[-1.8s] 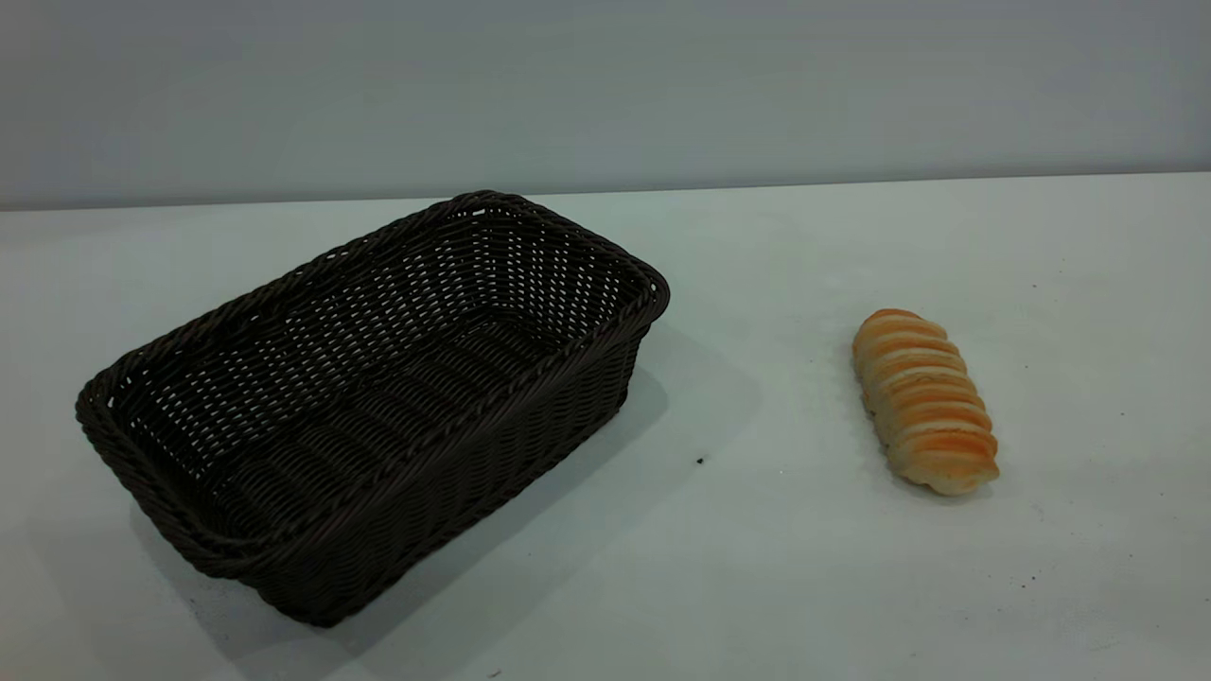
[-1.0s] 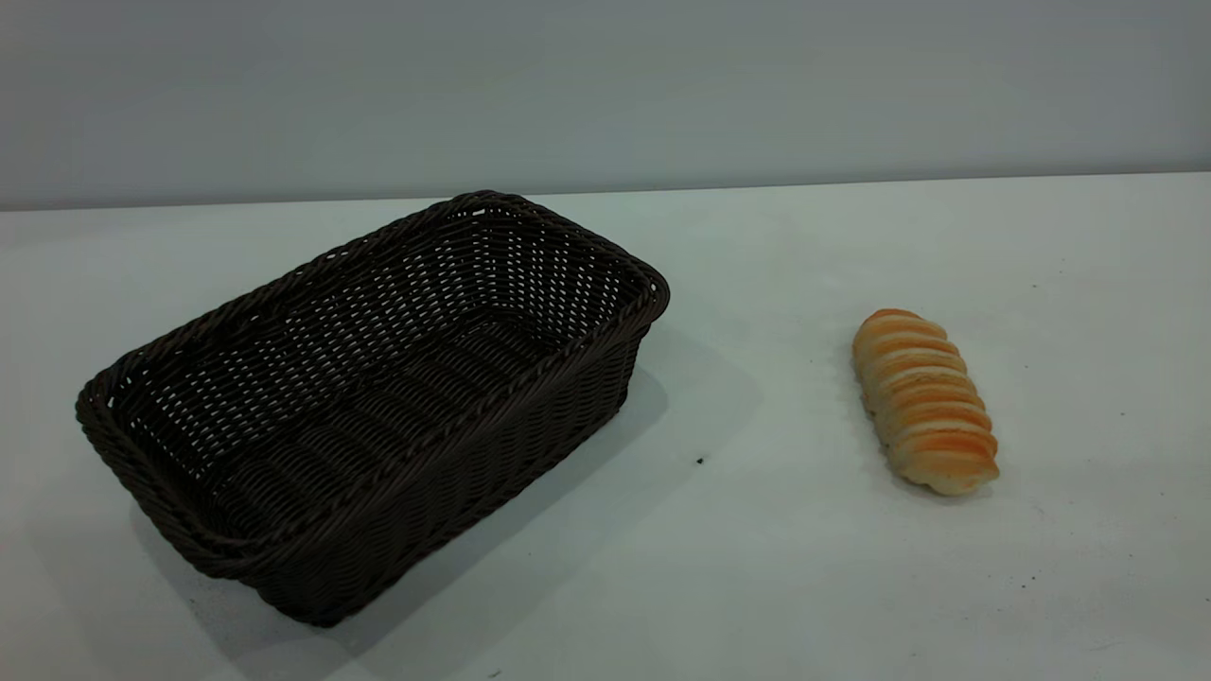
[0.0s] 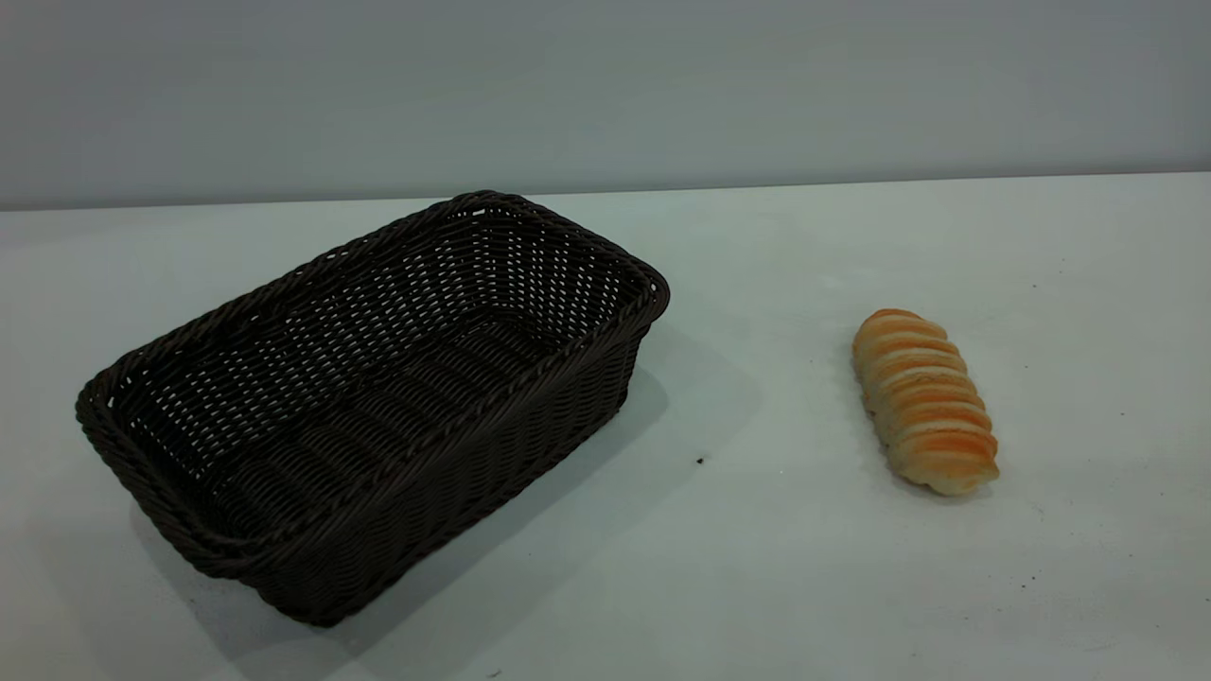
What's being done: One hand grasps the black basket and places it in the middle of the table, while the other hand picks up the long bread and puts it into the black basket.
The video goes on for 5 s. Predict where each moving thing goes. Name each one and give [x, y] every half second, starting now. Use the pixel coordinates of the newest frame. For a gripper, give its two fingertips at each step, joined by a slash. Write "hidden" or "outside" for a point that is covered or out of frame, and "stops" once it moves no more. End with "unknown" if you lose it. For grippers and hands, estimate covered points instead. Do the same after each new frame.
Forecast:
black wicker basket: [373, 405] [373, 405] [373, 405] [373, 405] [373, 405] [373, 405] [373, 405] [383, 401] [444, 382] [533, 346] [542, 384]
robot's left gripper: outside outside outside outside outside/[35, 370] [10, 497]/[124, 427] [143, 542]/[239, 476] [204, 542]/[224, 527] [237, 476]/[258, 464] [342, 387]/[360, 381] [351, 423]/[368, 416]

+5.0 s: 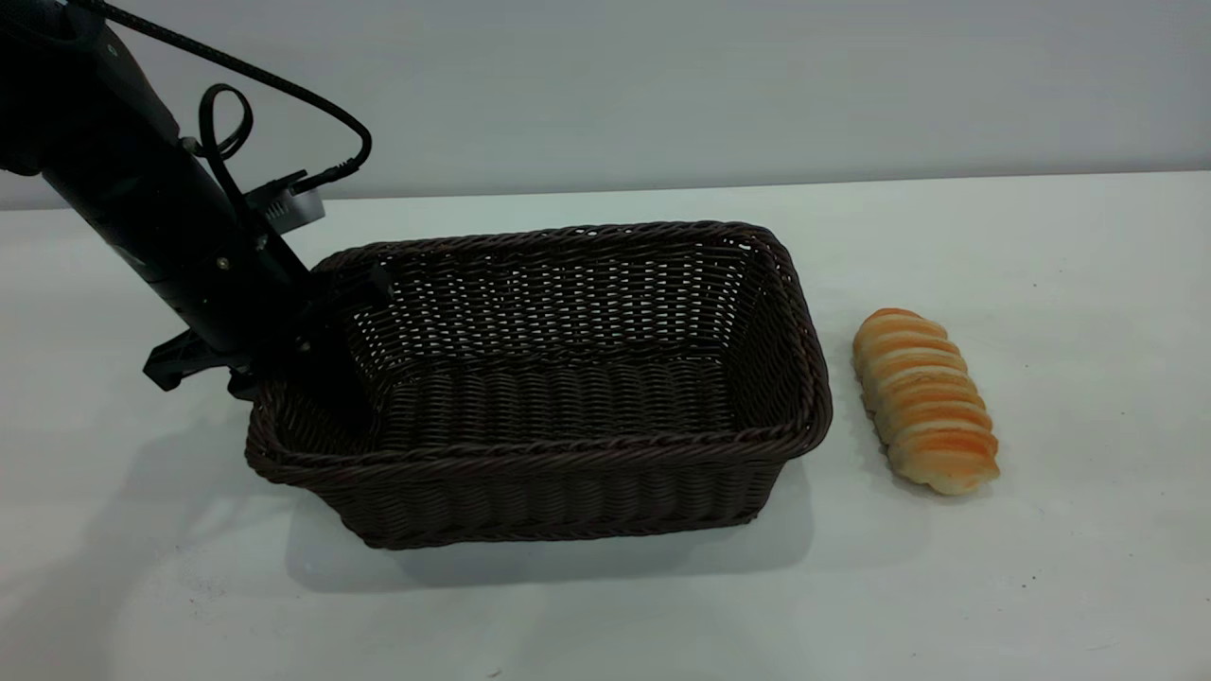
long ridged bread: [925, 401] [925, 401] [925, 401] [925, 401] [925, 401] [925, 401] [928, 390] [957, 202] [717, 166] [713, 361] [715, 386]
robot's left gripper: [351, 423]/[368, 416] [337, 411]/[386, 392] [287, 335]/[344, 318] [132, 165]/[203, 155] outside outside outside outside outside outside outside
robot's right gripper: outside outside outside outside [1051, 239]/[1119, 242] [965, 346]/[1027, 342] [910, 432]/[946, 427] [972, 214]/[977, 213] [736, 164]/[748, 163] [667, 232]/[701, 225] [871, 195]/[909, 188]

